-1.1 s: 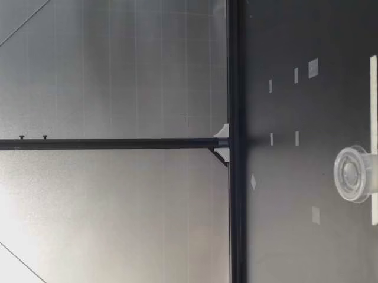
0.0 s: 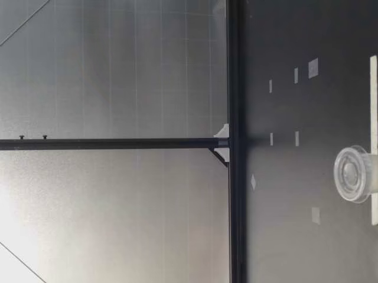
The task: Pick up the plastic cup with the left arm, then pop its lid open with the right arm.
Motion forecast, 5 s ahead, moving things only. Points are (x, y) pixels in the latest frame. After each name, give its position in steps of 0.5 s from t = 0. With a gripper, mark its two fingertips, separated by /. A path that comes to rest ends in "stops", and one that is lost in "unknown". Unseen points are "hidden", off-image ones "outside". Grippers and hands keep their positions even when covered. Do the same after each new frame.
translucent plastic cup: (360, 175) (360, 175) (360, 175) (360, 175) (360, 175) (366, 182) (371, 185) (314, 186) (221, 190) (146, 192) (145, 191)
clear plastic lid: (352, 175) (352, 175) (352, 175) (352, 175) (351, 175) (359, 173) (365, 172) (307, 175) (212, 182) (138, 184) (153, 162)
left gripper: outside outside (301, 254)/(320, 270) (340, 227)/(361, 238) (365, 206)/(377, 215) (373, 194)/(377, 203) (372, 188)/(377, 193) (318, 185)/(325, 187) (231, 184)/(236, 185) (161, 182)/(165, 182) (160, 181)/(163, 180)
right gripper: outside (172, 68)/(170, 67) (286, 141)/(283, 140) (319, 149)/(315, 147) (343, 156)/(339, 155) (362, 156)/(358, 155) (370, 153)/(366, 152) (313, 140)/(324, 141) (218, 121)/(253, 124) (132, 105)/(183, 111) (84, 106)/(115, 110)

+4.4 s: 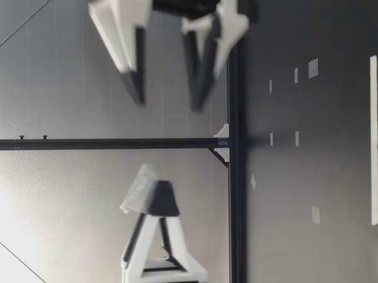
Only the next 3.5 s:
translucent plastic cup: (146, 192) (145, 191) (144, 189) (126, 198) (84, 223) (59, 237) stops
clear plastic lid: (135, 188) (150, 166) (165, 145) (209, 129) (295, 123) (347, 120) stops
left gripper: (161, 183)/(165, 182) (160, 181)/(164, 180) (159, 180)/(163, 179) (142, 186)/(143, 186) (102, 204)/(96, 208) (78, 215)/(69, 222) stops
right gripper: (142, 105)/(197, 111) (94, 106)/(129, 110) (45, 106)/(61, 109) (30, 96)/(35, 103) (65, 71)/(72, 88) (86, 56)/(95, 79) stops

